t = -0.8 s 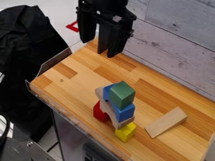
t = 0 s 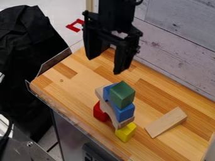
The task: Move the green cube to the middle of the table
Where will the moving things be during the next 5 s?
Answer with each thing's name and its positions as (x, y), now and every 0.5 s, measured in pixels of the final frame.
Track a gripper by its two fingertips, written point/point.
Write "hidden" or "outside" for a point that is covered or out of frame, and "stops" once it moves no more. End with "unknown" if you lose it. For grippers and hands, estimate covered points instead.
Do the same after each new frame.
green cube: (122, 95) (122, 95) (122, 95) (122, 95) (124, 96) (133, 83) (142, 70) (151, 78) (160, 90) (157, 91) (154, 100)
black robot gripper: (92, 57)/(118, 72) (99, 70)/(125, 86) (105, 83)/(132, 100) (108, 88)/(134, 106) (110, 94)/(130, 109) (119, 81)/(139, 94) (129, 68)/(148, 80) (139, 76)/(157, 86) (149, 88)/(166, 98) (148, 91)/(165, 101) (145, 99)/(161, 108)

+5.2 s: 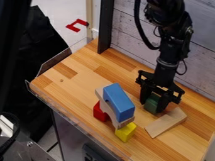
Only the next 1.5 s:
black robot gripper: (143, 103)/(159, 112) (142, 98)/(160, 108) (145, 68)/(170, 80) (130, 49)/(158, 64)

